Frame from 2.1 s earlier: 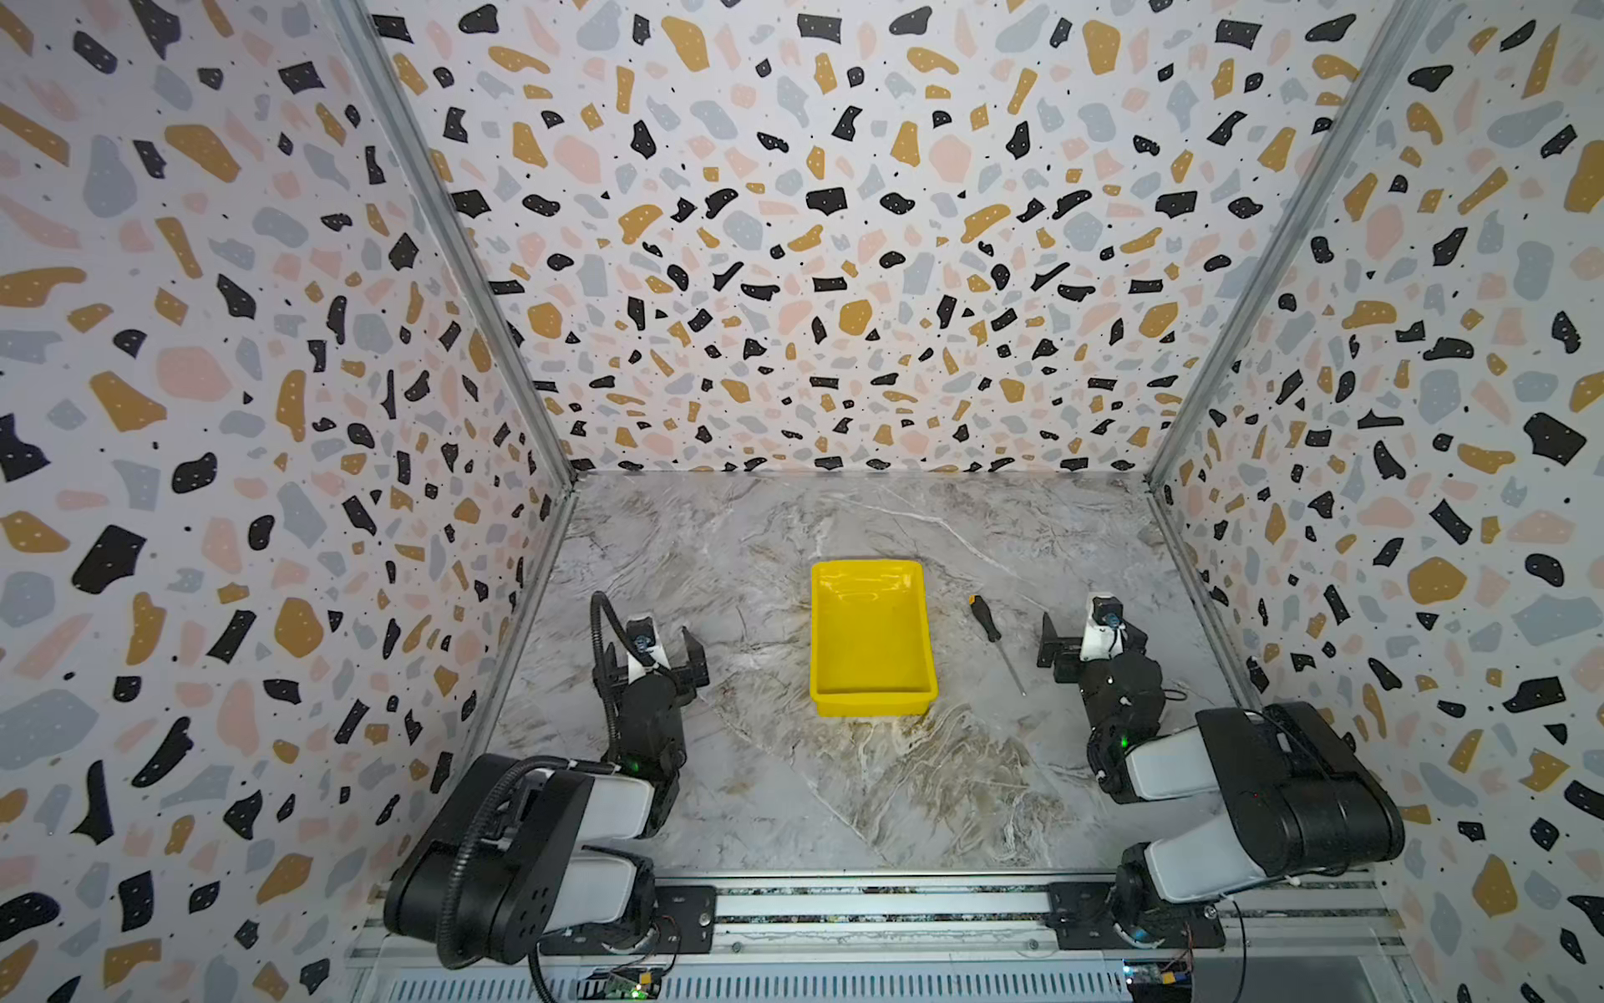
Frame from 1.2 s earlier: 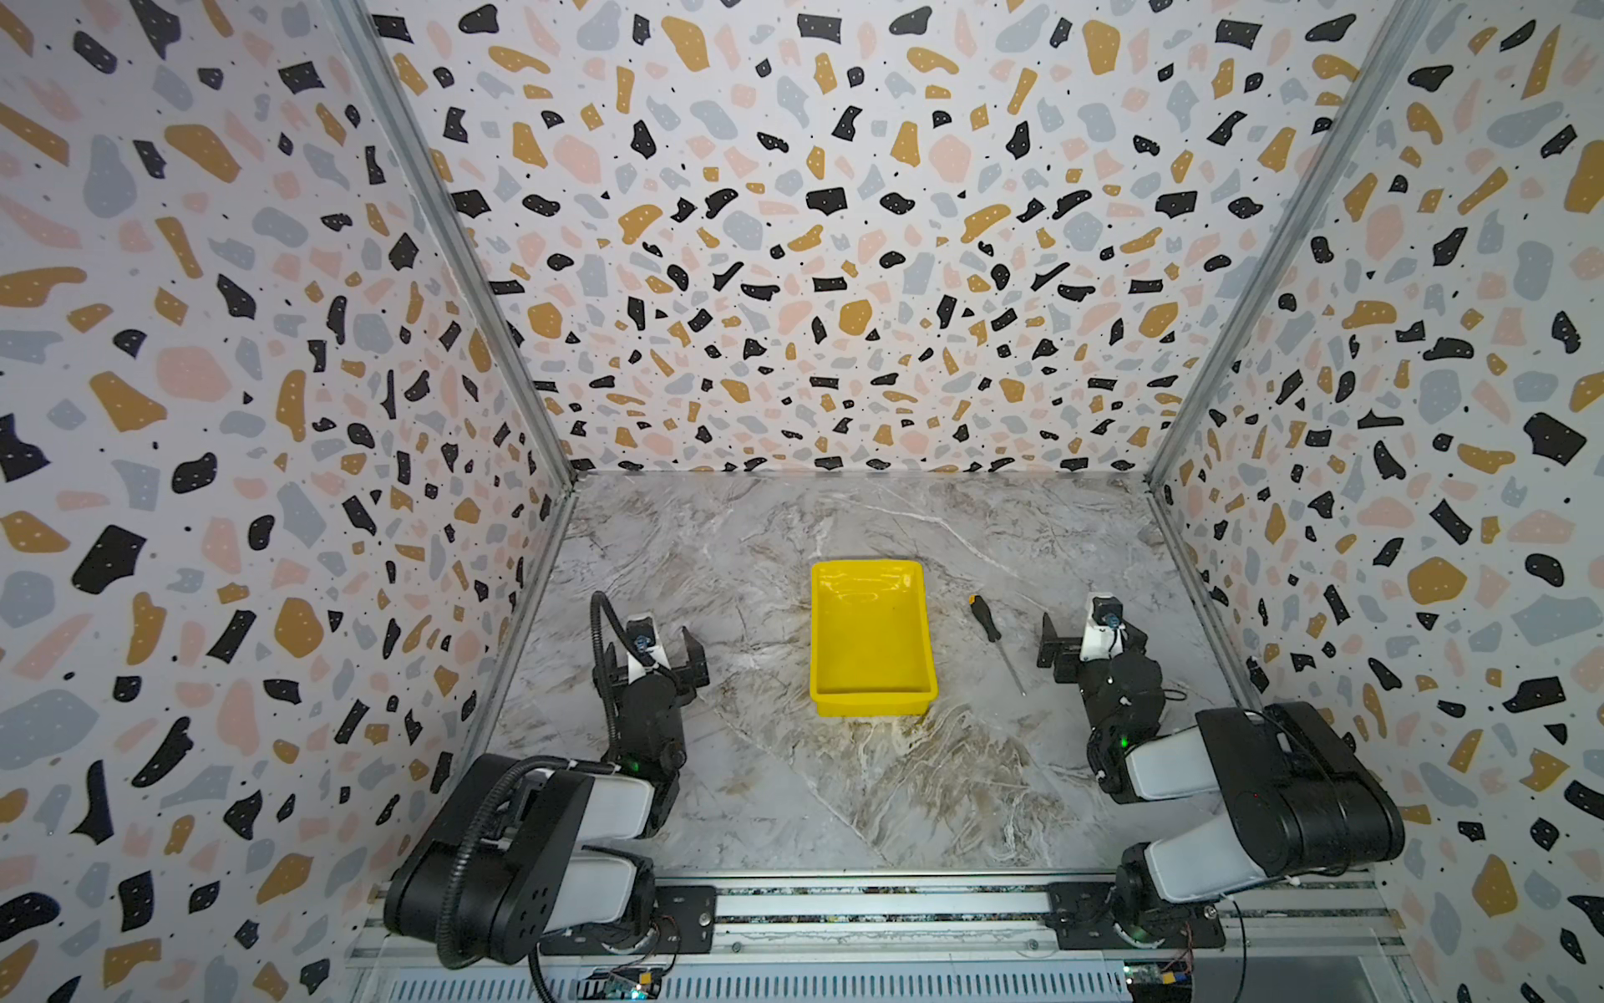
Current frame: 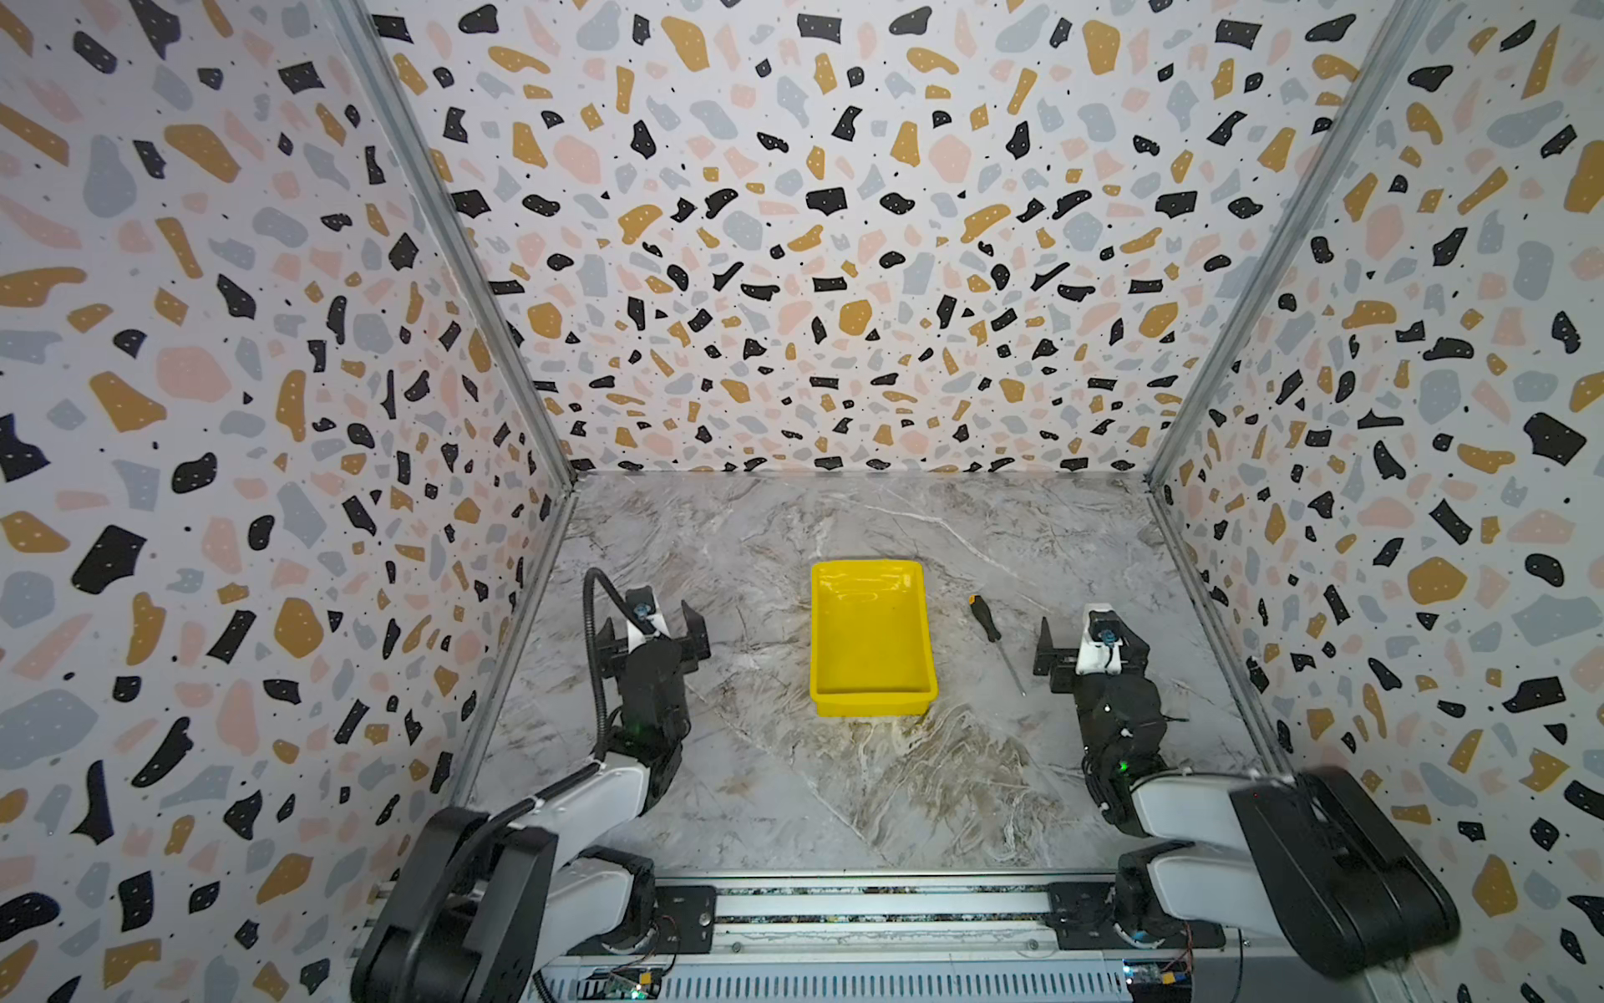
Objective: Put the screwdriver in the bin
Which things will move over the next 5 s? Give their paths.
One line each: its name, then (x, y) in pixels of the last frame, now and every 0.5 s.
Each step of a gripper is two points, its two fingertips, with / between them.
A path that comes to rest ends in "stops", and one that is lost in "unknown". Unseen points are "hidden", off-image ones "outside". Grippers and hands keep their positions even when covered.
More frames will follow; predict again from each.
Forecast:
left gripper: (609, 619)/(684, 599) (649, 649)/(719, 632) stops
right gripper: (1043, 617)/(1120, 619) (1053, 659)/(1118, 672) (1040, 662)/(1103, 672) (1018, 644)/(1075, 652) (975, 627)/(1020, 627) (975, 629)/(1018, 629) (975, 629)/(1017, 629) (976, 629)/(1013, 629) (987, 629)/(1004, 629) (995, 627)/(1012, 627) (958, 614)/(976, 614)

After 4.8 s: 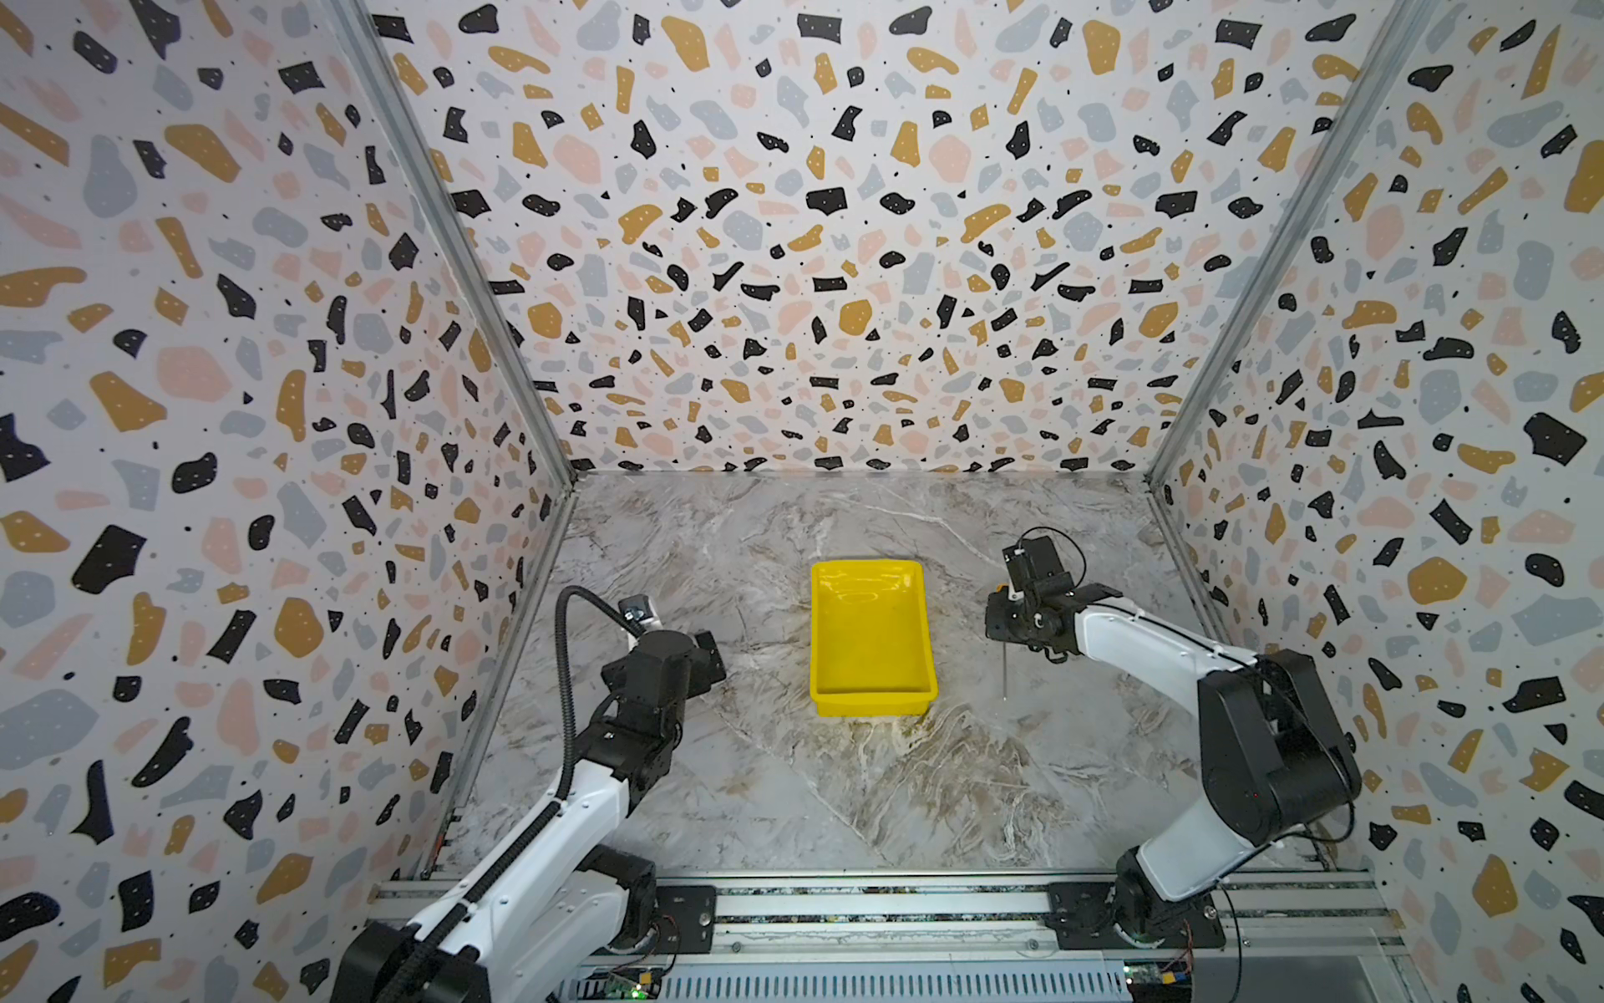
black-handled screwdriver: (1005, 637) (890, 612) (865, 620) (850, 624) (848, 634) stops
right gripper: (995, 622)/(1012, 622) (885, 599)/(902, 599) (859, 606)/(876, 606) (843, 609)/(860, 609) (840, 621)/(863, 621) (835, 624)/(871, 624) (923, 542)/(972, 542) (1003, 614)/(1064, 616) (1028, 618)/(1095, 618) (1050, 614)/(1113, 621) (1053, 611)/(1123, 618)

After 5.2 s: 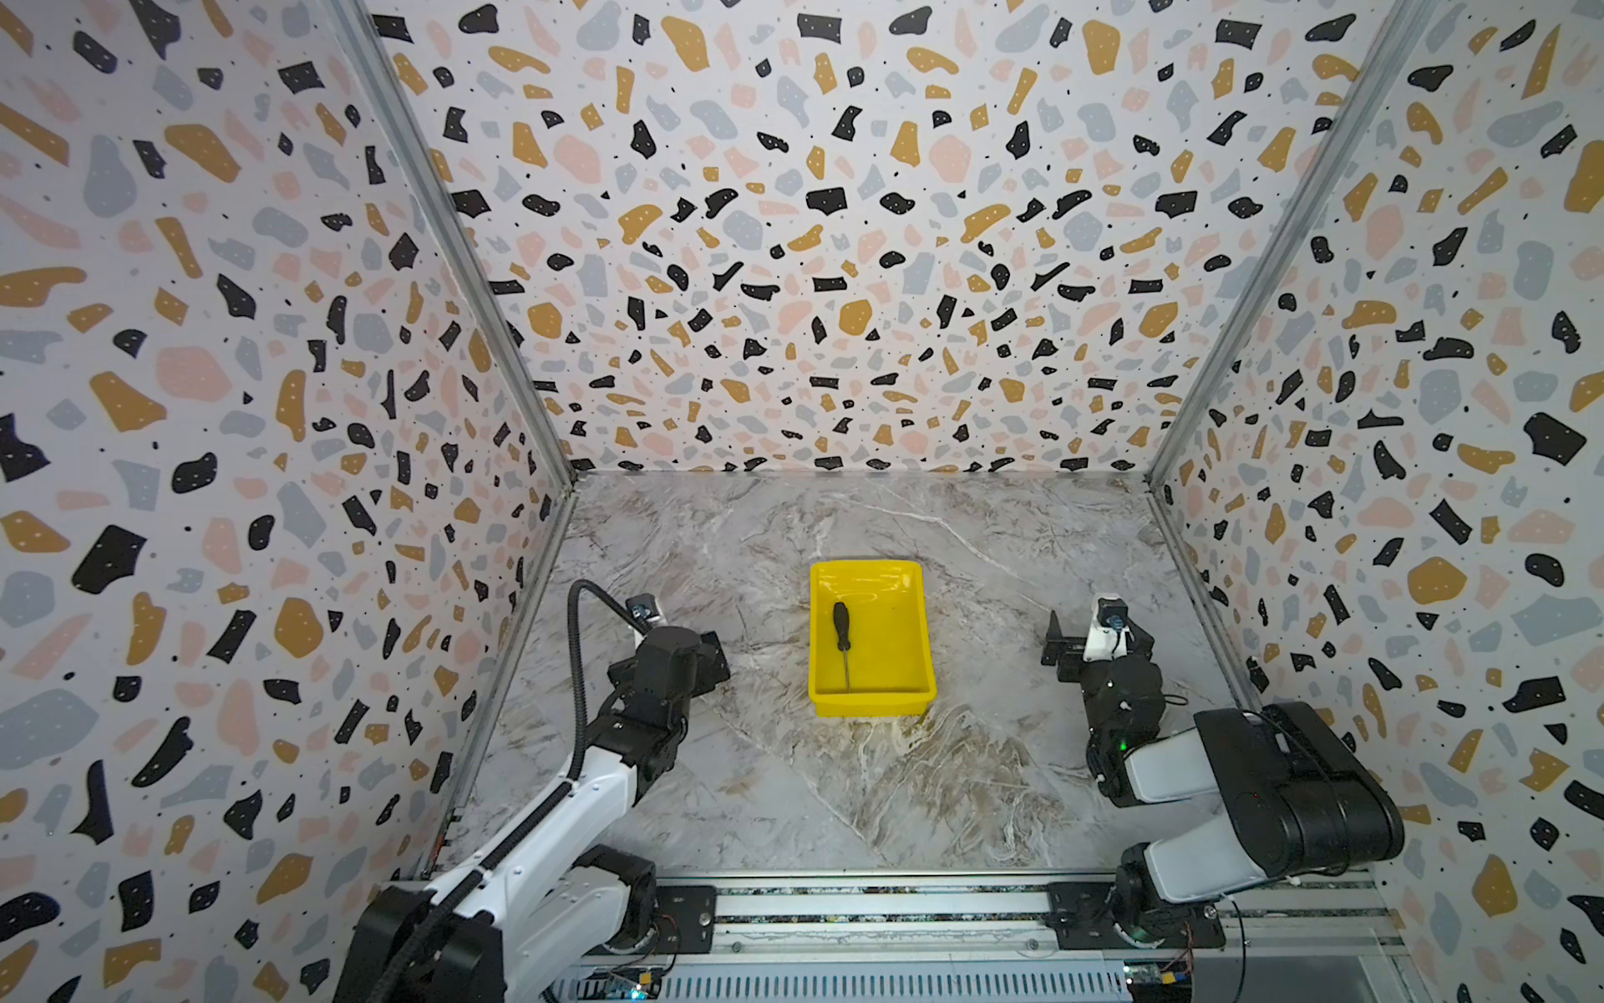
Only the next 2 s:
left gripper: (649, 649)/(717, 632) (654, 603)/(726, 597) (607, 646)/(689, 633) stops

